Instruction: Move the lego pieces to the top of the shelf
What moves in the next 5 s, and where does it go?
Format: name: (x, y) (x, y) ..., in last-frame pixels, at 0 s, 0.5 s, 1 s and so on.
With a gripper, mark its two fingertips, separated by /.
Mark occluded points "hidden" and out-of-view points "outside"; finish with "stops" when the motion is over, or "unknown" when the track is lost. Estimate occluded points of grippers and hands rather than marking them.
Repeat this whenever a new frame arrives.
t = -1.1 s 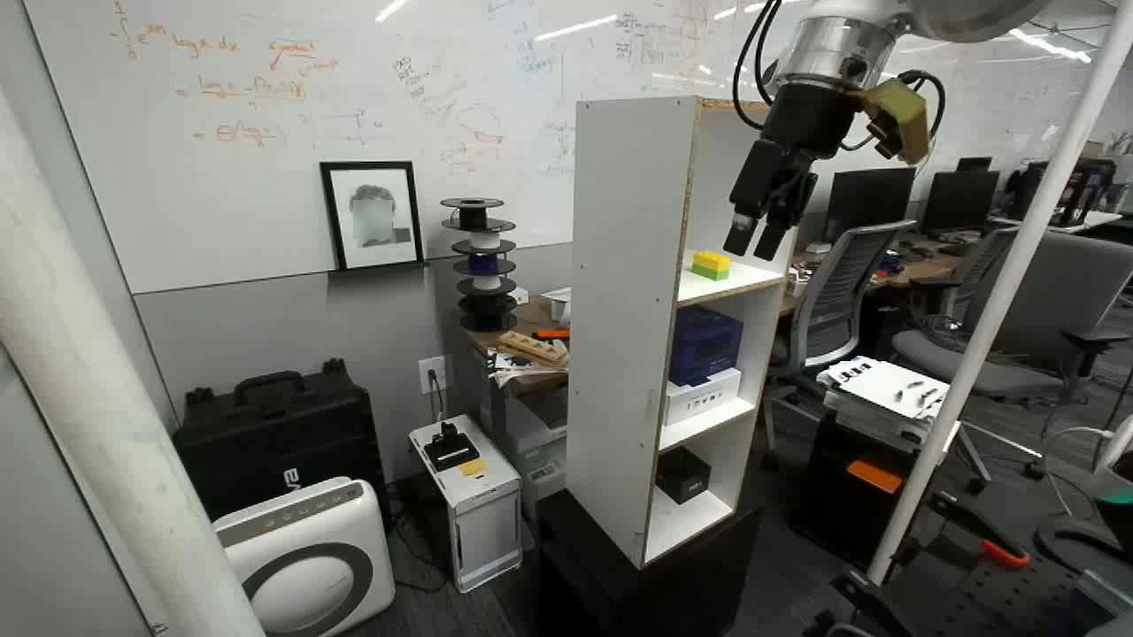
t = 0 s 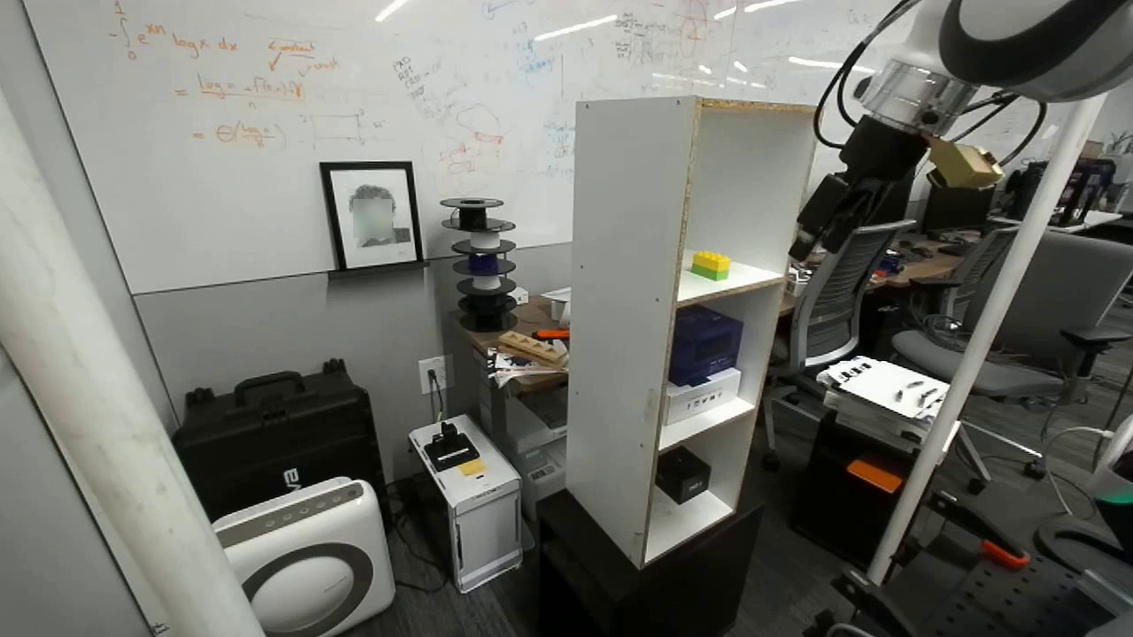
yellow and green lego stack: (710, 265) (710, 265) (710, 265) (710, 265) (708, 264) (735, 244) (783, 167) (802, 42) (775, 60) (747, 78) (731, 88)
gripper: (827, 251)/(797, 260) (826, 237)/(789, 242) (773, 246)/(735, 249) (731, 258)/(697, 258) (716, 267)/(702, 266) (732, 264)/(718, 261) (794, 161)/(779, 160) (808, 43)/(791, 38) (772, 75)/(754, 70) (747, 94)/(712, 87) (781, 73)/(728, 55)

